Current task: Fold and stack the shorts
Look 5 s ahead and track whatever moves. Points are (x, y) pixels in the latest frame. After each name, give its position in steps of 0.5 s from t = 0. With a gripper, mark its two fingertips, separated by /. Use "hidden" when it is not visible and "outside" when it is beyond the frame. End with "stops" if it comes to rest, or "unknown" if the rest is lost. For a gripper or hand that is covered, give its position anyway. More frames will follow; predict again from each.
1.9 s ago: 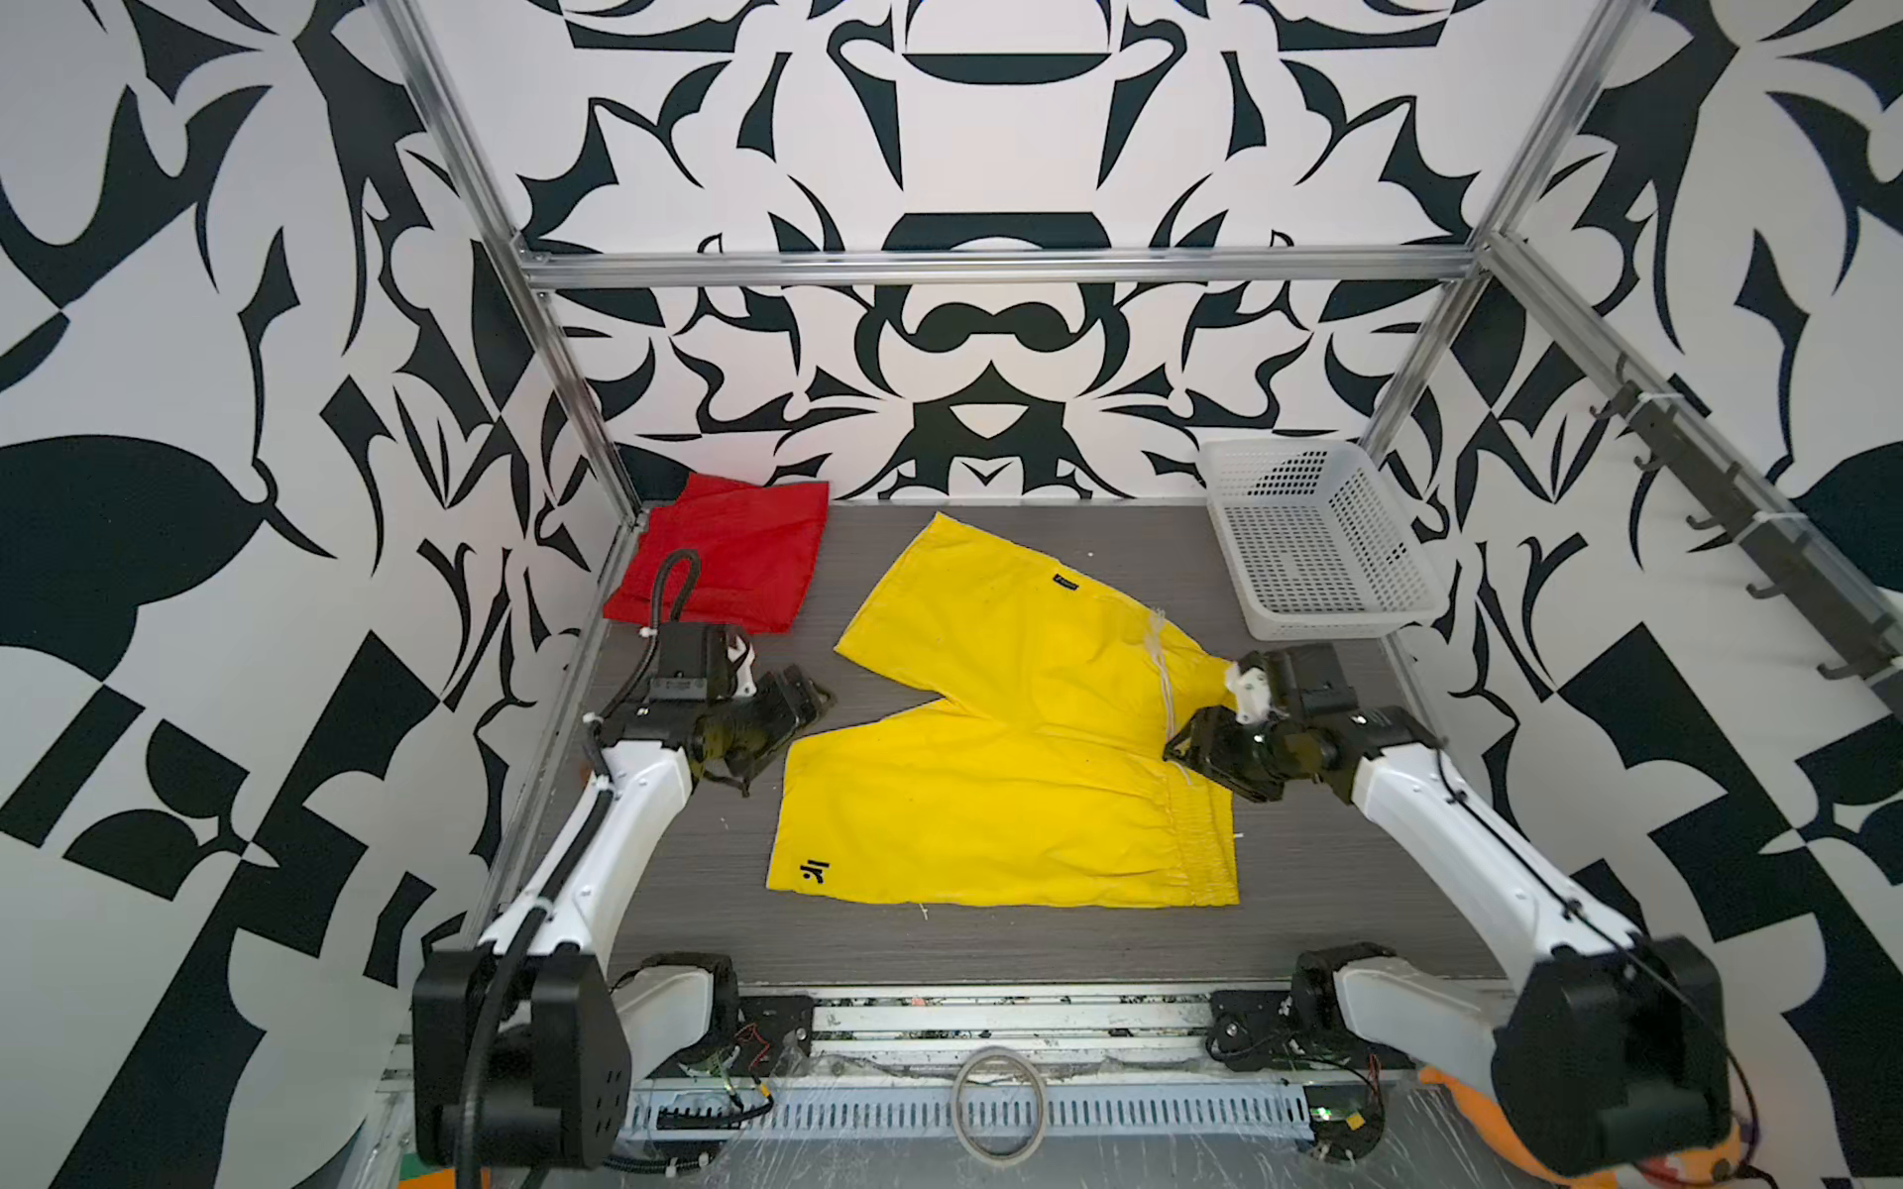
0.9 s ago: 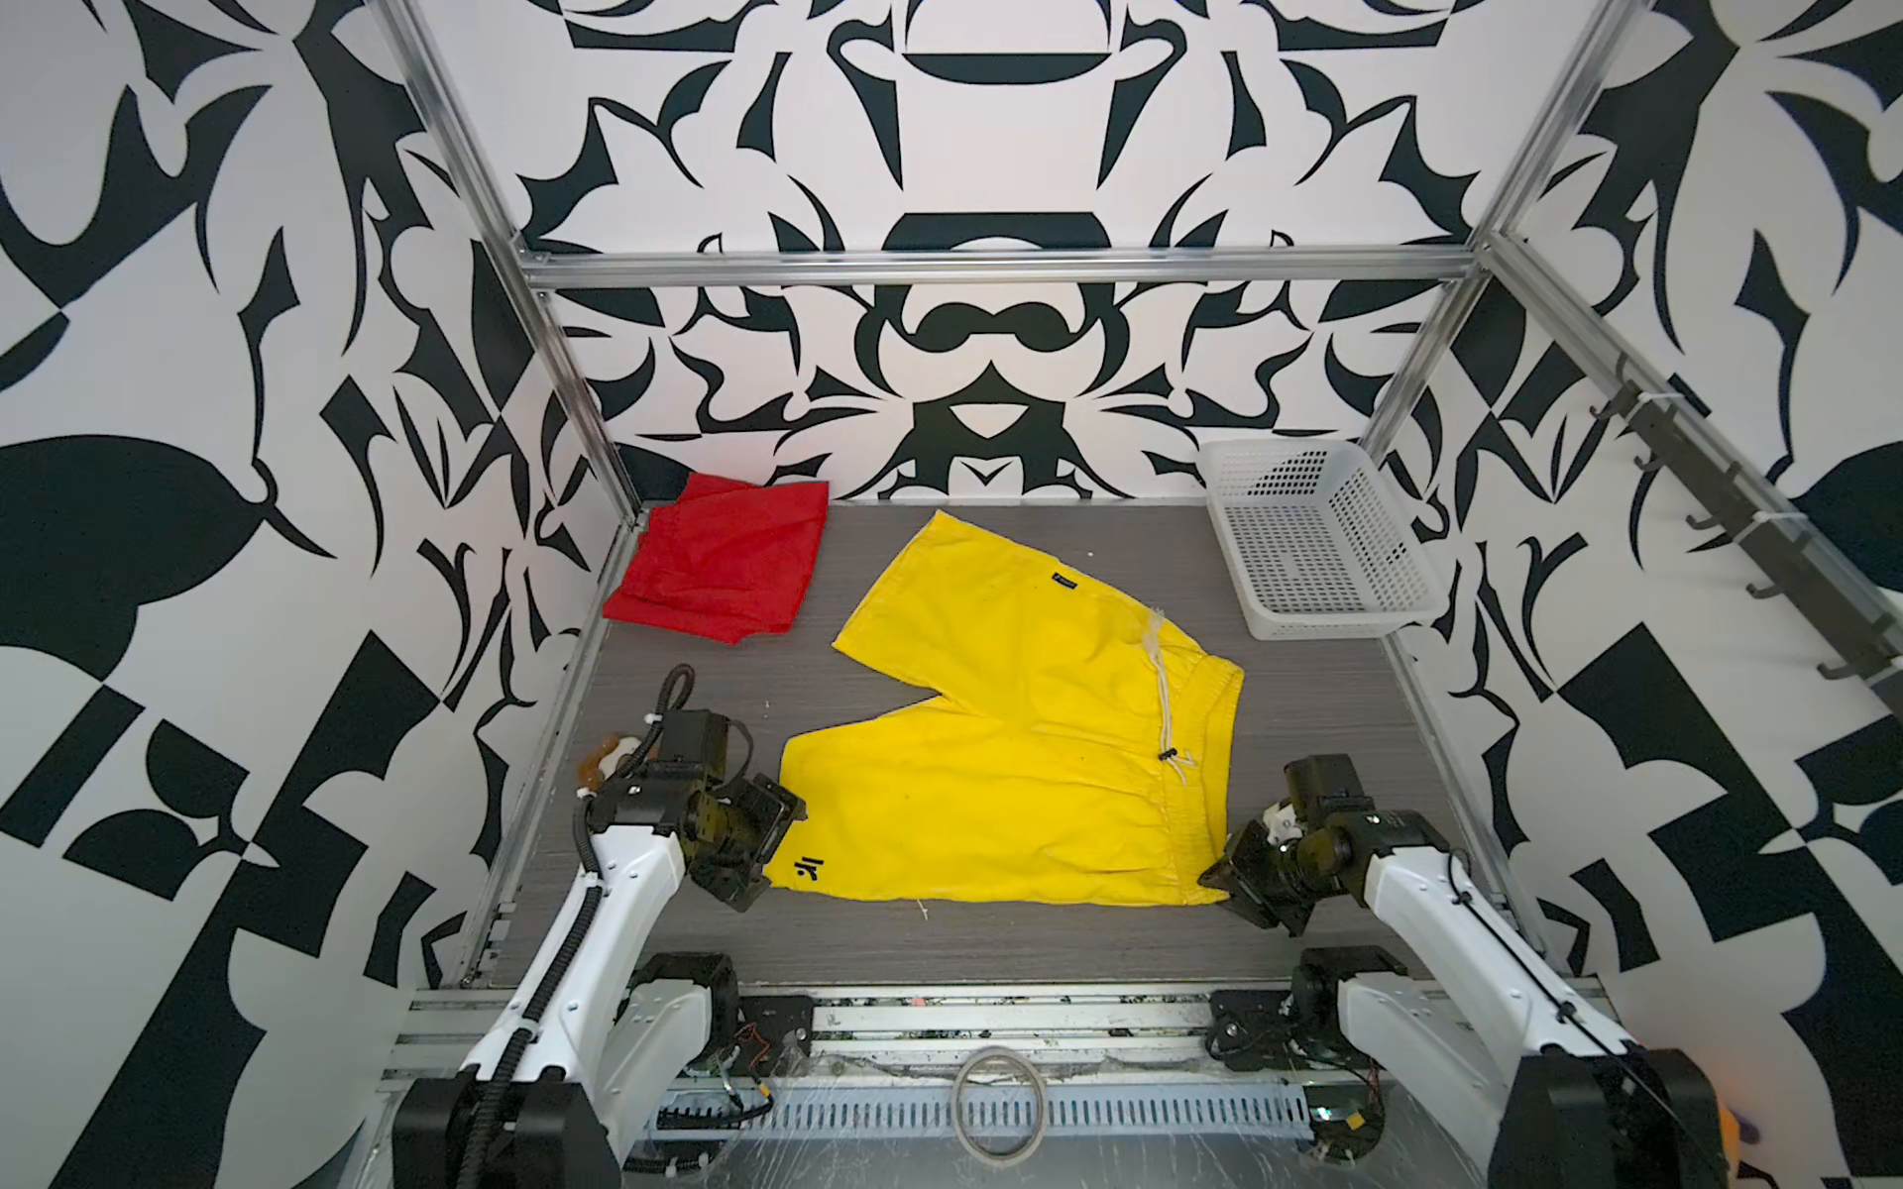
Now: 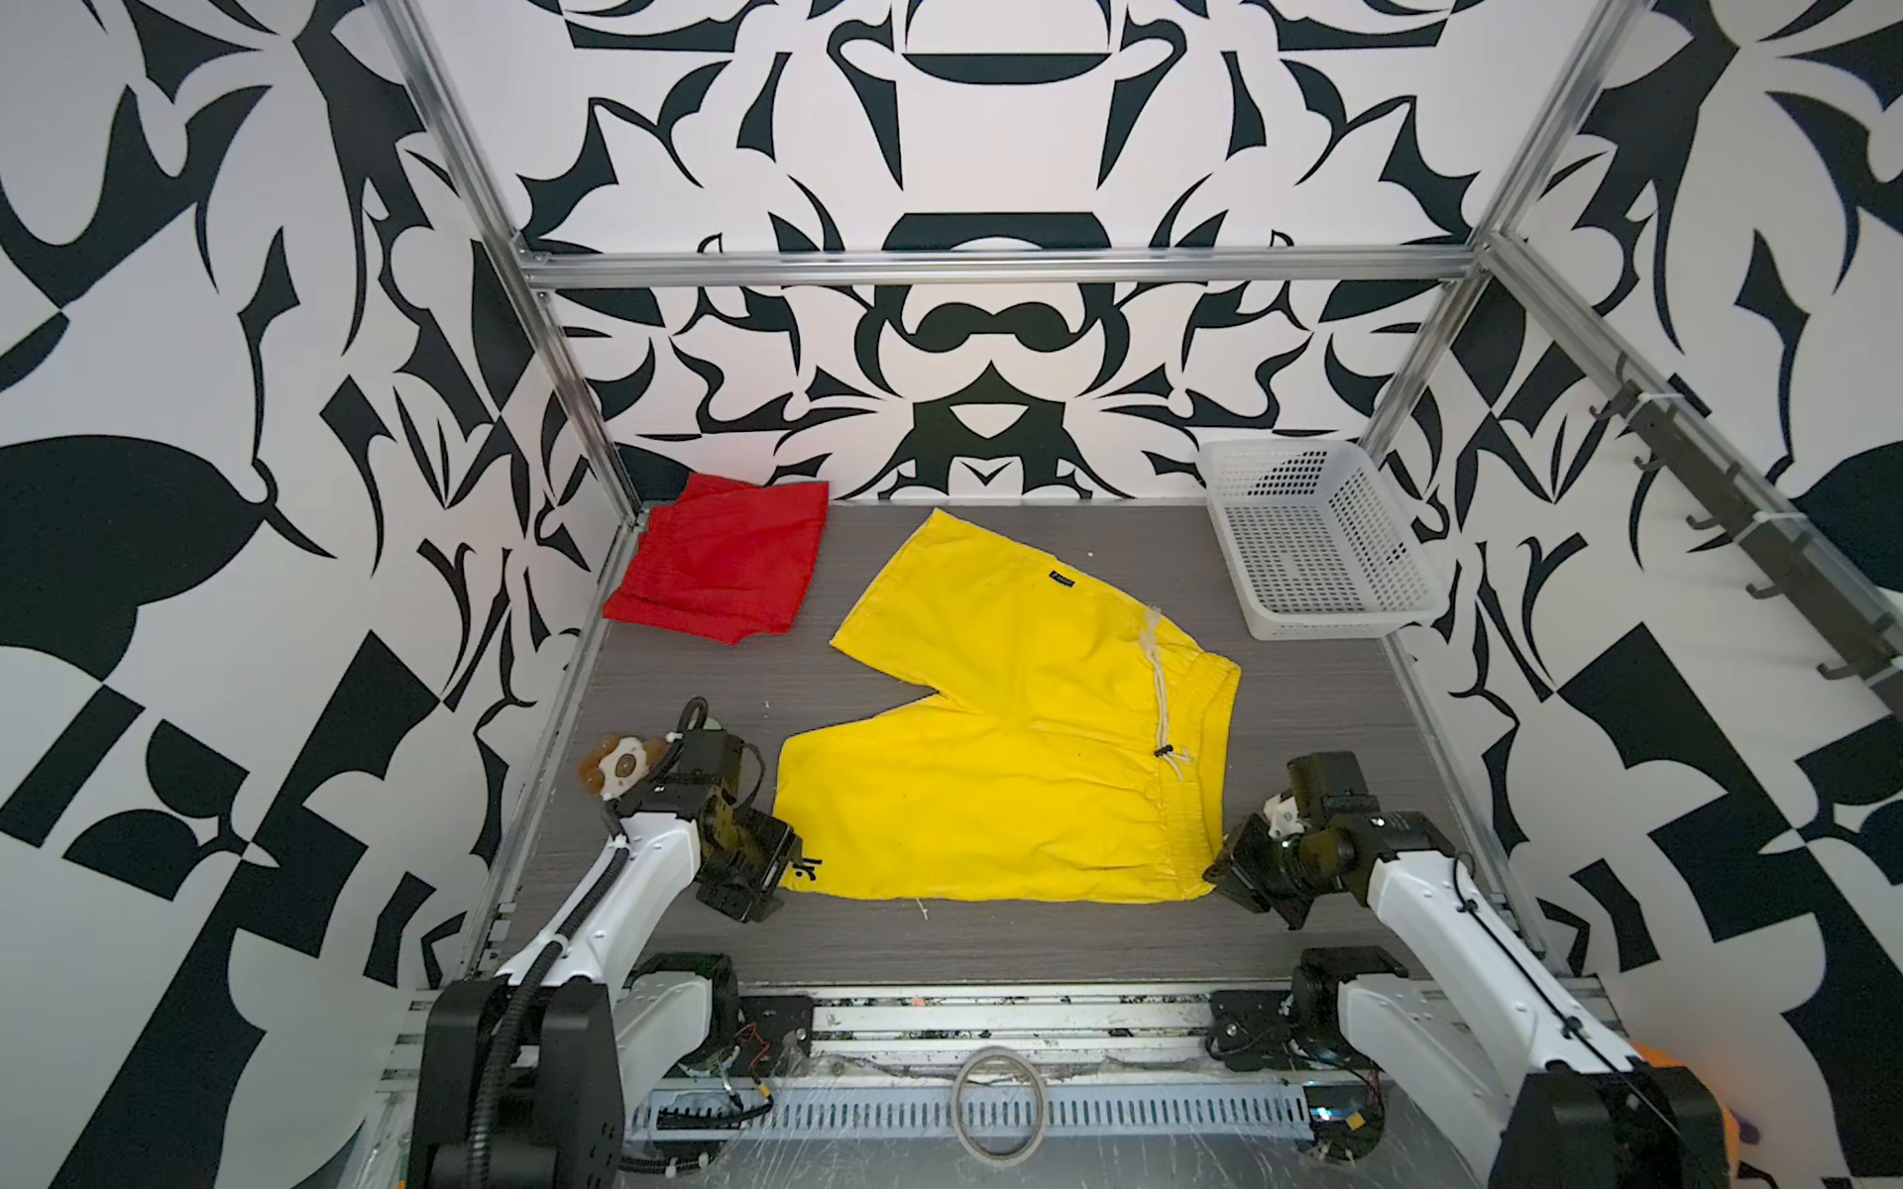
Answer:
yellow shorts: (1011, 731) (1013, 691) (998, 674) (978, 678) (987, 667) (1015, 674) (1022, 672) (1023, 672) (1006, 683) (984, 713) (984, 713)
robot's left gripper: (772, 898)/(792, 861) (766, 825)/(766, 824) (722, 706)/(723, 706) (723, 611)/(724, 611) (789, 519)/(790, 518) (873, 491)/(874, 491) (867, 509)/(913, 508) (891, 575)/(935, 566) (862, 651)/(904, 637) (861, 643)/(921, 635) (1120, 724)/(1148, 784)
robot's right gripper: (1207, 880)/(1208, 882) (1216, 826)/(1217, 827) (1233, 735)/(1234, 736) (1226, 723)/(1227, 725) (1218, 721)/(1219, 722) (1216, 753)/(1218, 755) (1249, 686)/(1281, 721) (1128, 713)/(1163, 736) (1148, 762)/(1182, 788) (1185, 707)/(1217, 736) (1280, 719)/(1293, 761)

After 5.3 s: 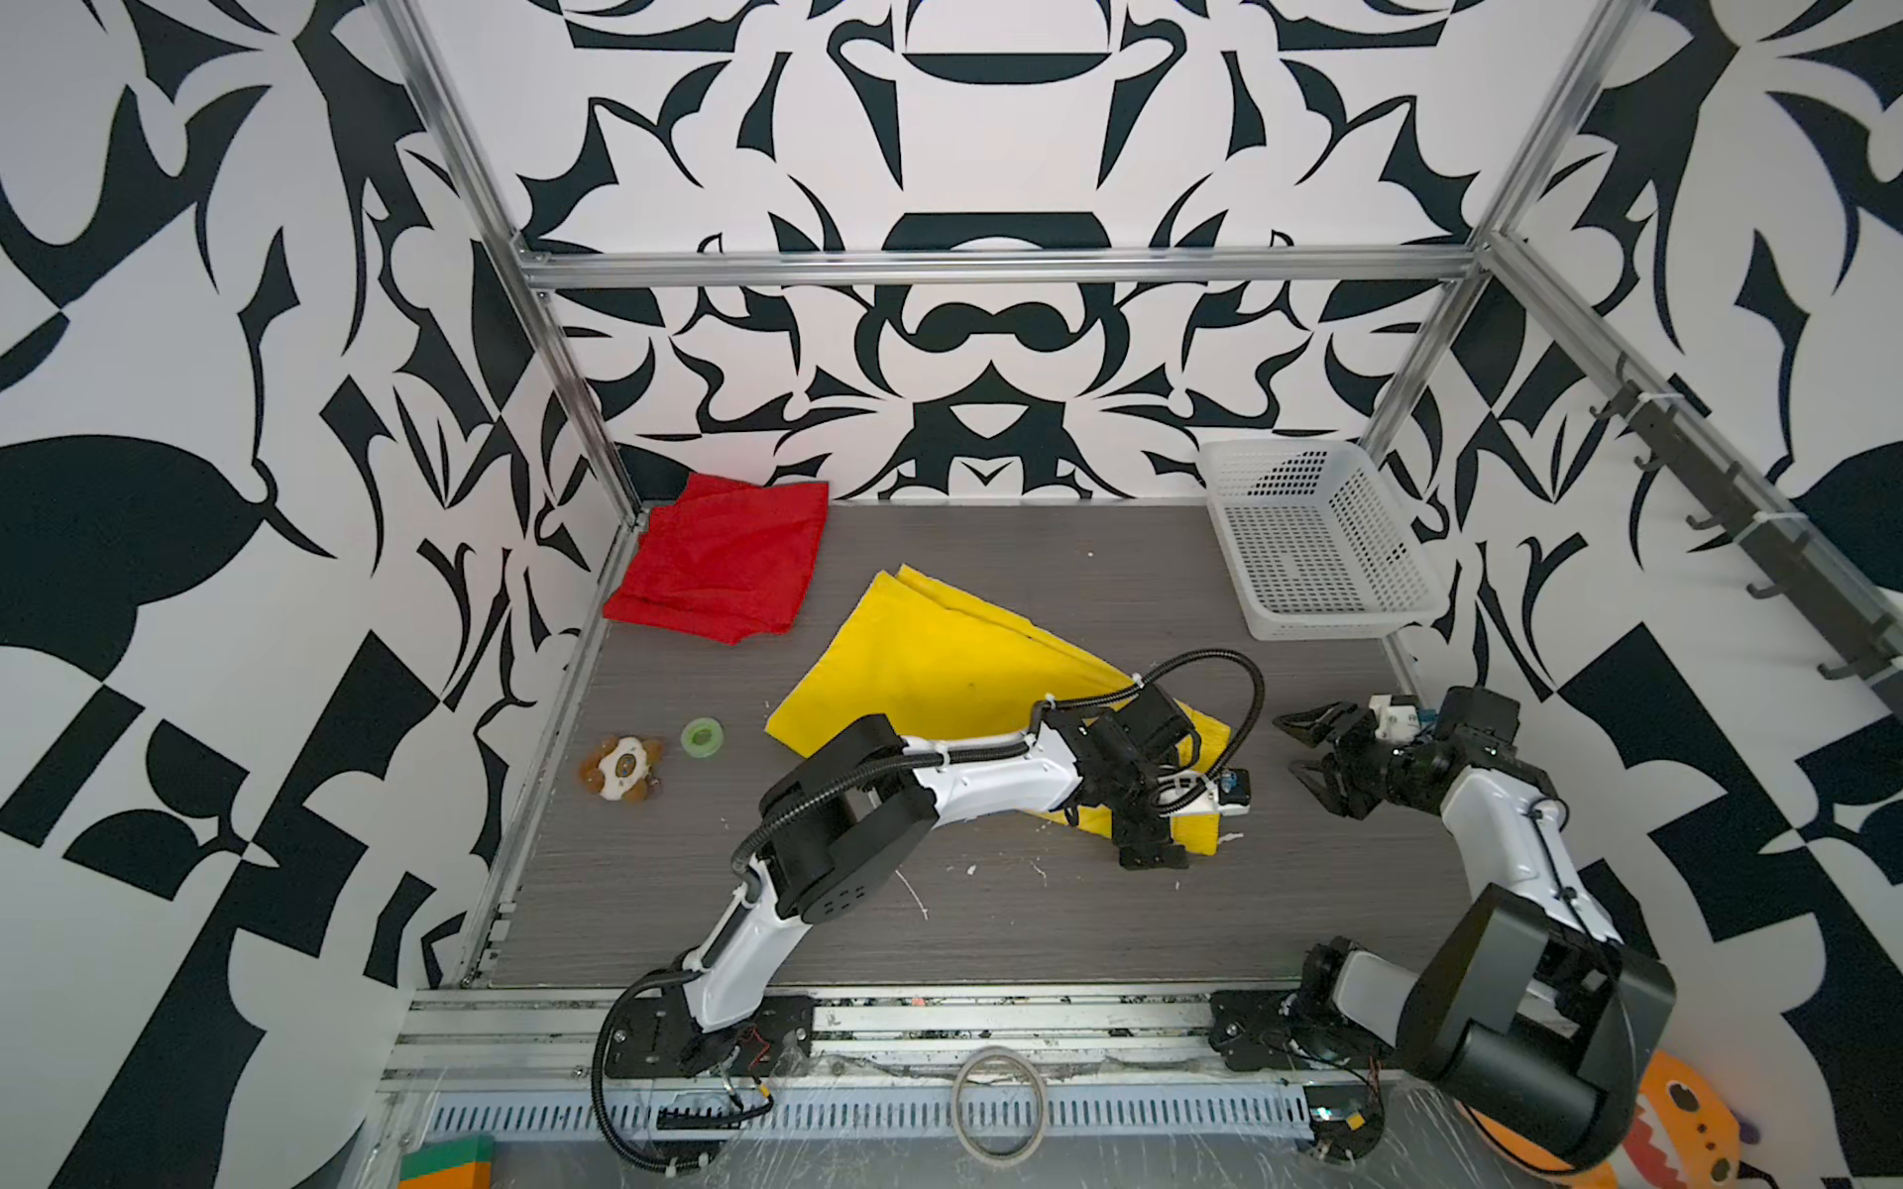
yellow shorts: (984, 713) (980, 704) (982, 705) (986, 711) (984, 715) (981, 716) (997, 715) (1039, 707) (1085, 693) (1094, 696) (1106, 722)
robot's left gripper: (1181, 783)/(1185, 855) (1177, 783)/(1182, 808) (1191, 760)/(1200, 784) (1186, 755)/(1208, 815) (1035, 632)/(1092, 671) (837, 681)/(895, 664) (826, 695)/(882, 678) (832, 687)/(883, 667) (900, 691)/(940, 672) (938, 701)/(958, 693) (933, 765)/(952, 759)
robot's right gripper: (1277, 720)/(1289, 762) (1252, 737)/(1270, 805) (1194, 732)/(1207, 796) (1189, 725)/(1194, 772) (1184, 741)/(1190, 775) (1182, 756)/(1190, 786) (1193, 773)/(1194, 775) (1262, 687)/(1264, 689) (1242, 628)/(1245, 629) (1245, 625)/(1247, 625) (1250, 649)/(1253, 649)

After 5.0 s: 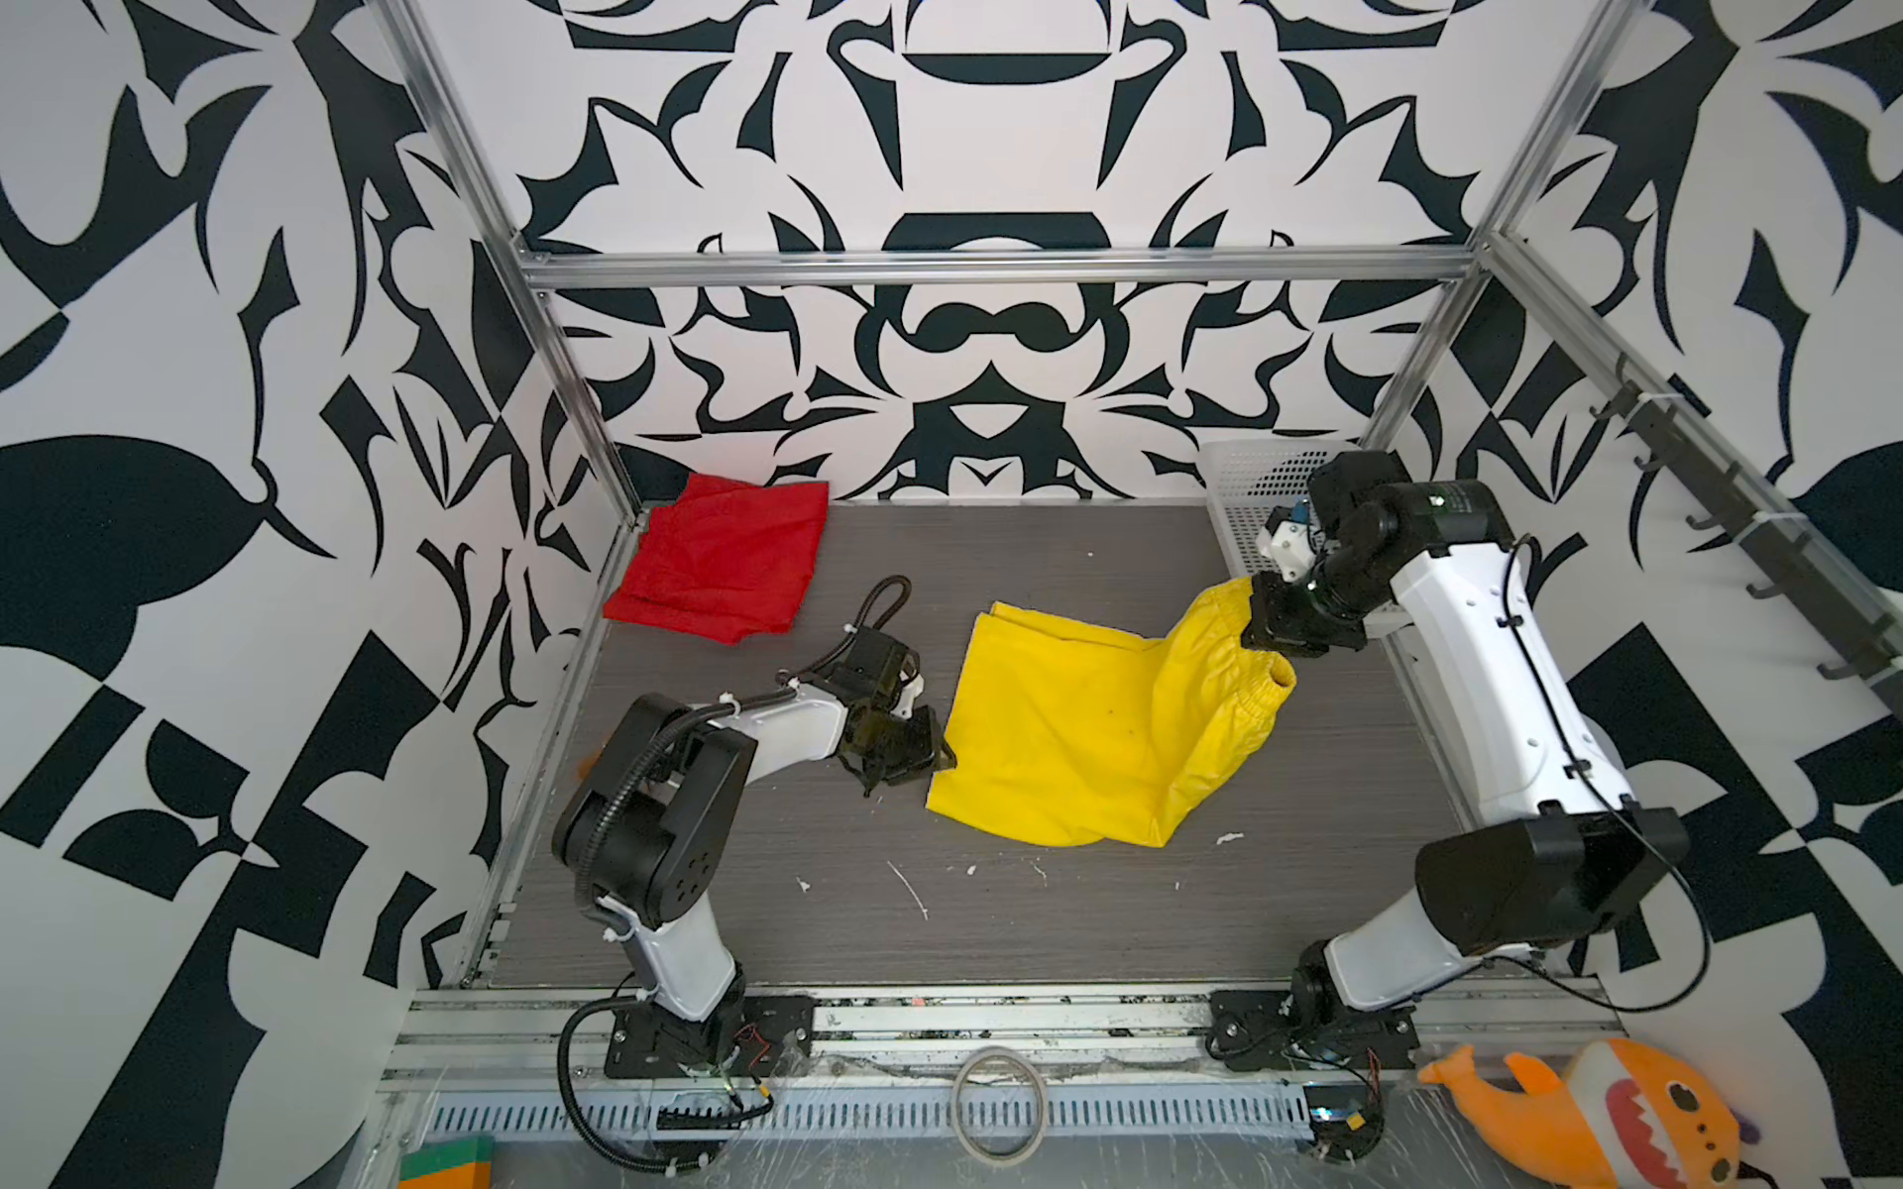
yellow shorts: (1106, 722) (1088, 728) (1073, 732) (1061, 734) (1061, 734) (1061, 734) (1061, 733) (1033, 709) (951, 651) (842, 589) (827, 566)
robot's left gripper: (933, 765)/(952, 759) (928, 748)/(952, 738) (953, 726)/(963, 721) (942, 726)/(967, 713) (920, 714)/(955, 686) (936, 732)/(967, 699) (984, 721)/(1005, 699) (983, 701)/(989, 698) (909, 597)/(918, 599) (817, 523)/(827, 526) (801, 495)/(809, 499)
robot's right gripper: (1250, 649)/(1253, 649) (1196, 642)/(1199, 642) (1114, 643)/(1117, 643) (992, 699)/(1028, 703) (1053, 649)/(1073, 655) (1011, 729)/(1019, 733) (1006, 728)/(1010, 730) (1058, 693)/(1073, 702) (1108, 747)/(1126, 757) (1120, 771)/(1137, 781) (1125, 790)/(1142, 801)

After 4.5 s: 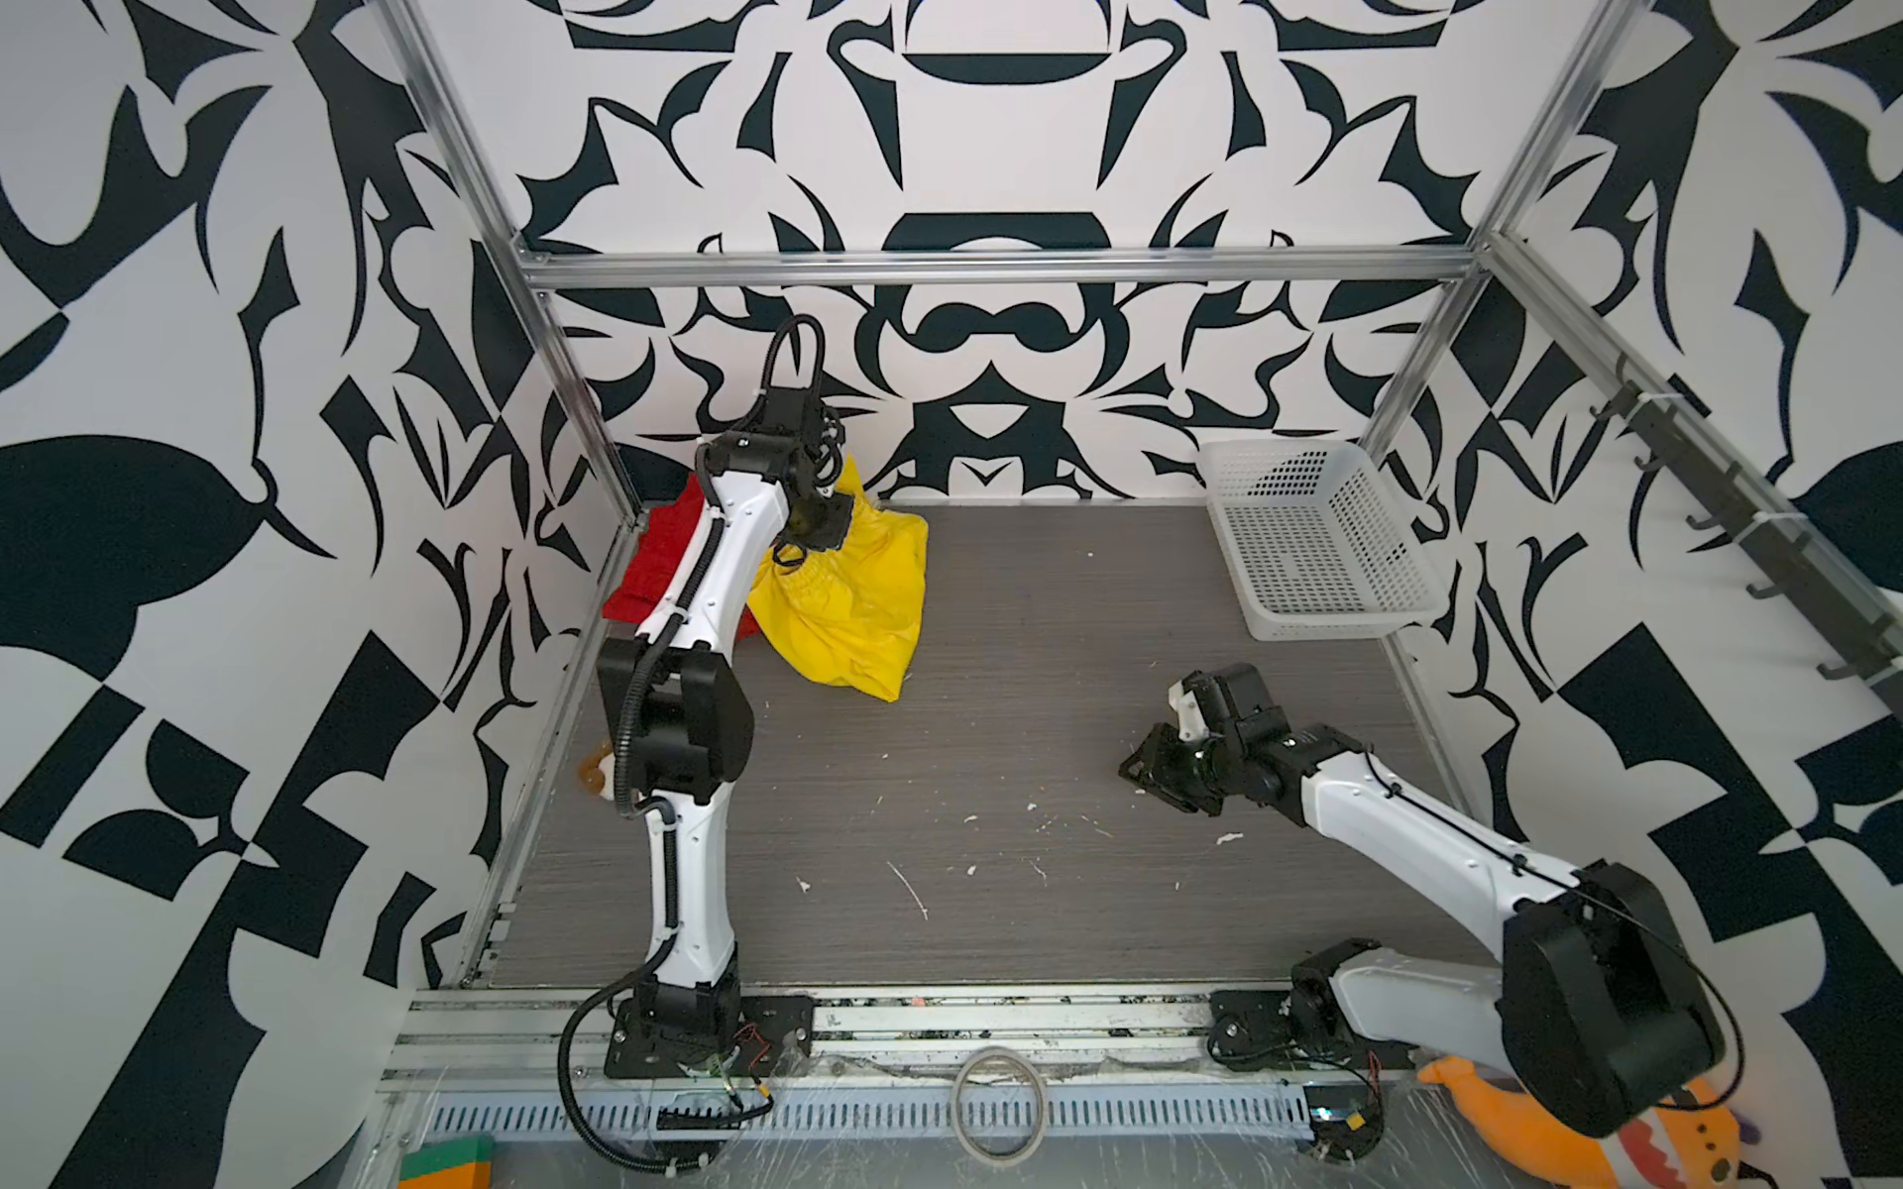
yellow shorts: (842, 589) (827, 566) (812, 547) (797, 528) (782, 520) (767, 520) (753, 522) (743, 529) (729, 539) stops
robot's left gripper: (817, 523)/(826, 526) (801, 495)/(809, 499) (779, 474)/(788, 477) (764, 460)/(773, 464) (747, 447)/(757, 450) (725, 442)/(734, 445) (719, 472)/(728, 474) (683, 481)/(694, 484) (604, 471)/(672, 483) (646, 481)/(713, 480) (677, 558)/(740, 545)
robot's right gripper: (1120, 771)/(1137, 781) (1125, 790)/(1142, 801) (1115, 794)/(1132, 804) (1090, 789)/(1107, 798) (1080, 786)/(1097, 795) (1076, 787)/(1093, 795) (1070, 781)/(1087, 789) (1053, 774)/(1070, 781) (1017, 745)/(1034, 751) (1018, 725)/(1036, 731) (1025, 706)/(1045, 712)

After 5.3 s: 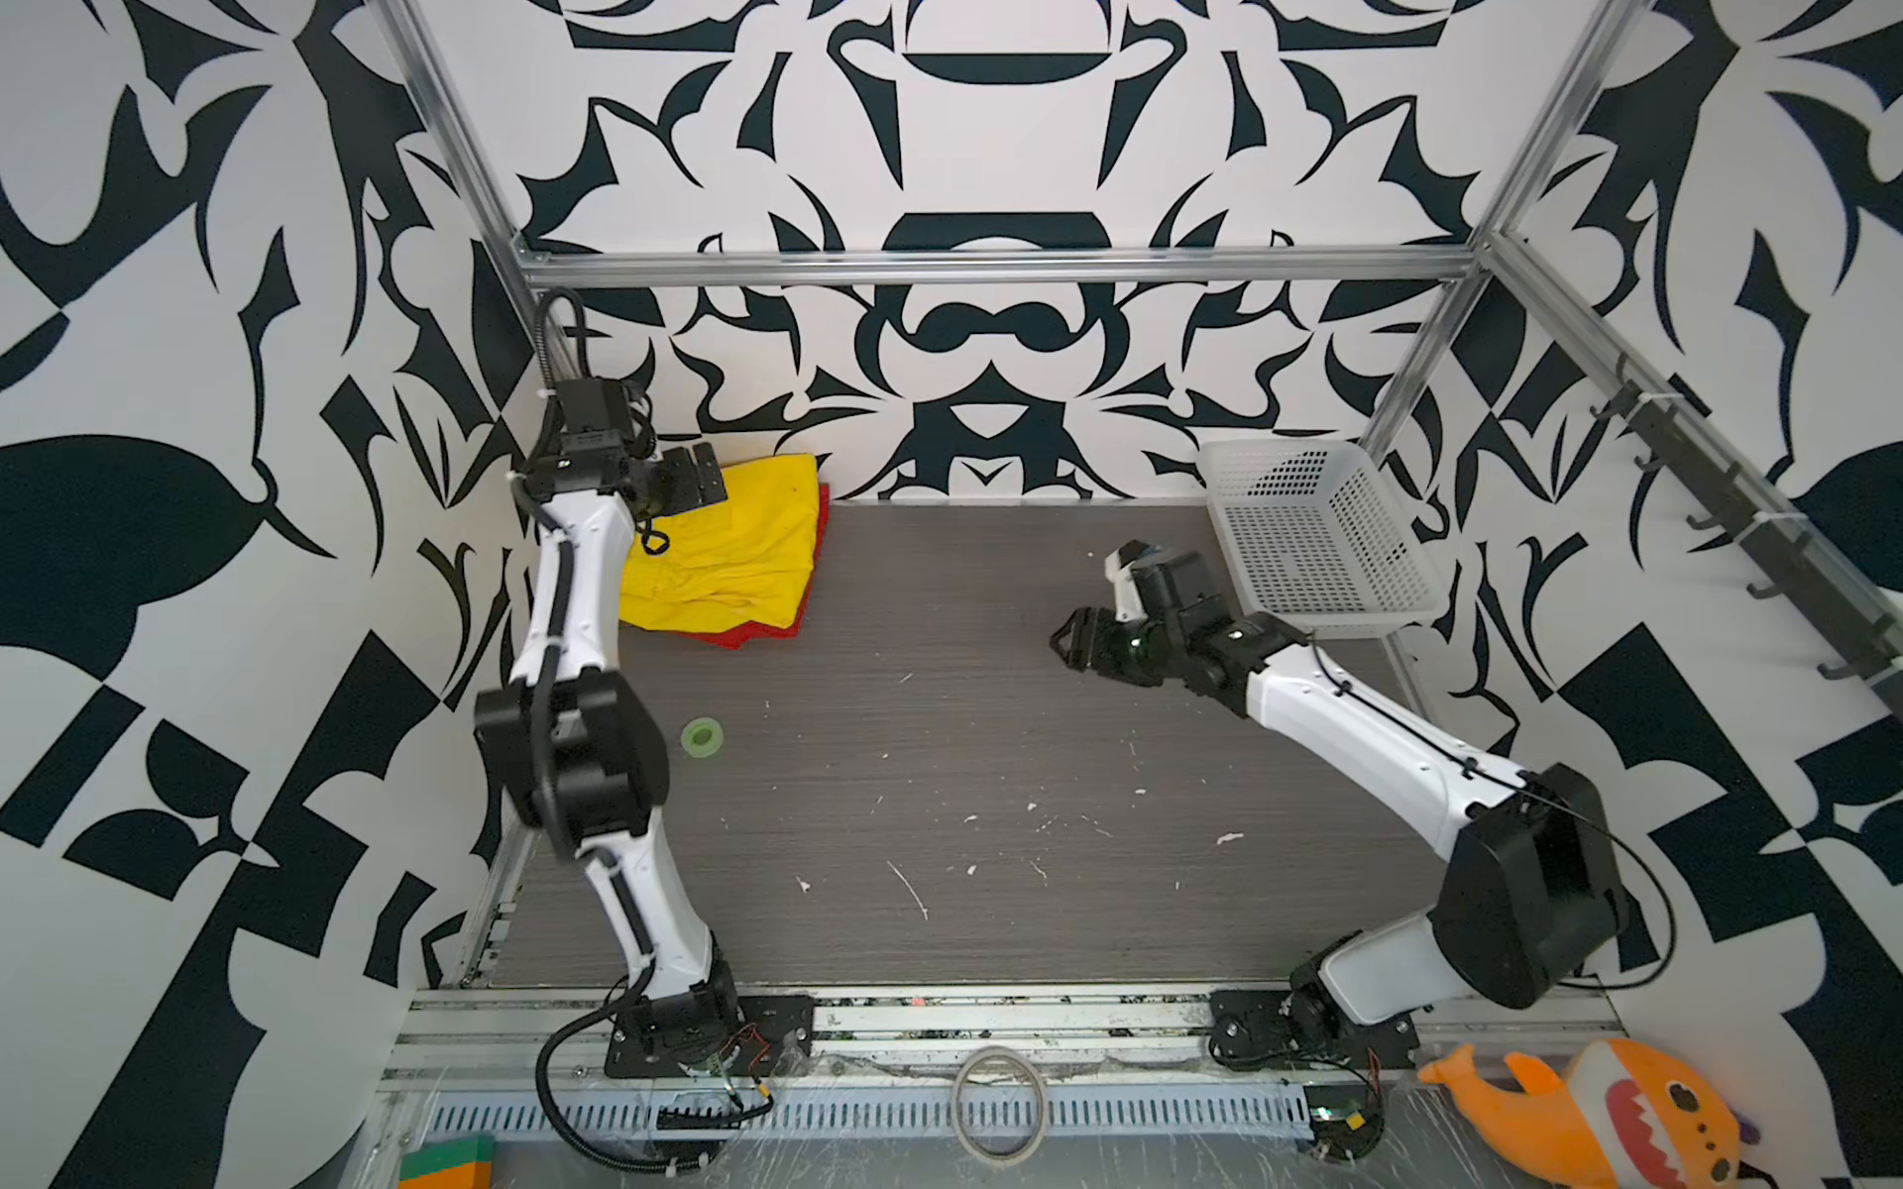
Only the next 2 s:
robot's left gripper: (641, 489)/(714, 470) (651, 673)/(728, 648) (664, 712)/(735, 688) (661, 693)/(734, 669) (661, 693)/(733, 669)
robot's right gripper: (1058, 638)/(1098, 649) (1201, 642)/(1275, 645) (1202, 698)/(1273, 700) (1195, 687)/(1264, 688) (1194, 687)/(1263, 688)

